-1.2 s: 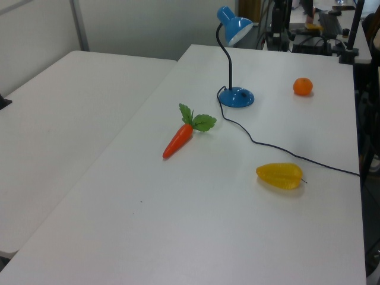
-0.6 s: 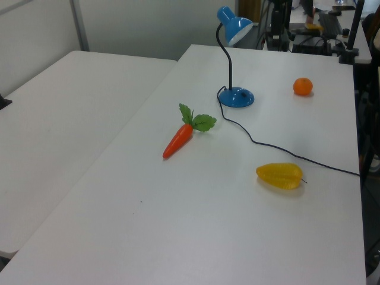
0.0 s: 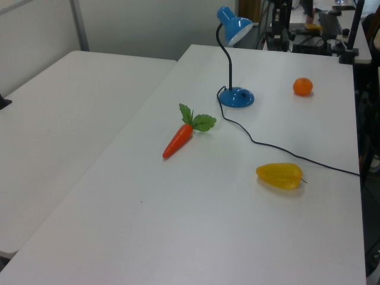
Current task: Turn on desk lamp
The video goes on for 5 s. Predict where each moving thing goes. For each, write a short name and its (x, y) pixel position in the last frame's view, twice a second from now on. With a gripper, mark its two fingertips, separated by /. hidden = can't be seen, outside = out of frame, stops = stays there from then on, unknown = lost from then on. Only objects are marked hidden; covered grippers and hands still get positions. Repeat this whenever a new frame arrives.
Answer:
gripper: (278, 43)/(277, 45) (278, 46)/(278, 46) (272, 71)/(272, 71) (266, 95)/(266, 95) (257, 104)/(257, 104) (250, 98)/(250, 98) (245, 95)/(244, 95) (242, 93)/(242, 94) (242, 93)/(242, 93) (251, 96)/(250, 96) (250, 93)/(250, 93)

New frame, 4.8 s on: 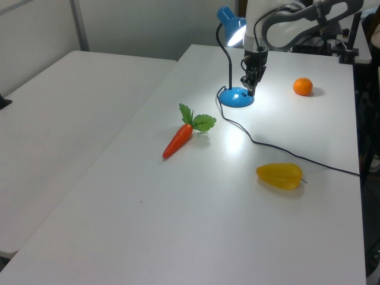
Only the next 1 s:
gripper: (251, 95)/(251, 95) (255, 82)/(255, 82) (270, 66)/(269, 68)

